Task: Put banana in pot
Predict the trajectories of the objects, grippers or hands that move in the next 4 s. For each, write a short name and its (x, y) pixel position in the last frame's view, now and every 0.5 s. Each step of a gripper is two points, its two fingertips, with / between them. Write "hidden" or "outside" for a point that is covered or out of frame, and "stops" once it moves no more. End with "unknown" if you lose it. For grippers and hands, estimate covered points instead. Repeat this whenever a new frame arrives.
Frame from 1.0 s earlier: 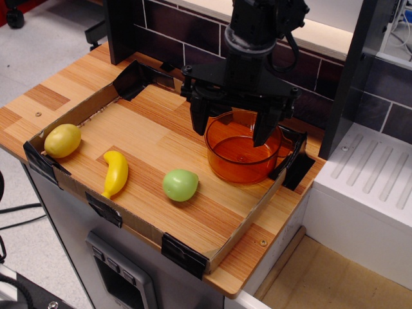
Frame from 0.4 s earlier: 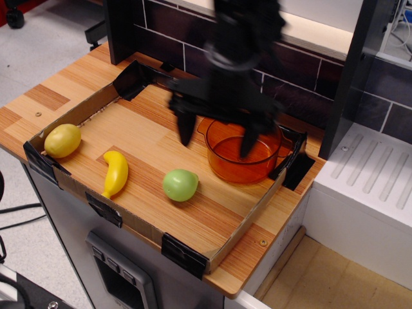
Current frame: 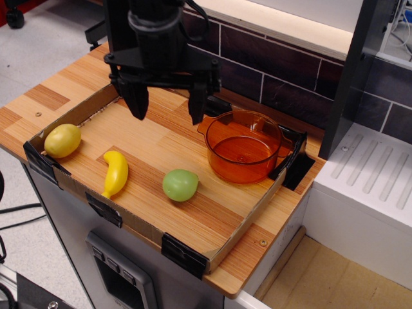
yellow banana: (117, 173) (117, 173) (117, 173) (117, 173) (117, 173) (145, 116) (198, 88) (234, 109) (241, 149)
black robot gripper: (140, 118)/(196, 124) (117, 143)/(172, 145) (94, 167)/(148, 167) (92, 179)/(136, 178) (106, 183)/(134, 182) (134, 128)/(163, 126) (187, 100)/(216, 97) (223, 120)/(250, 120) (230, 132)/(264, 133)

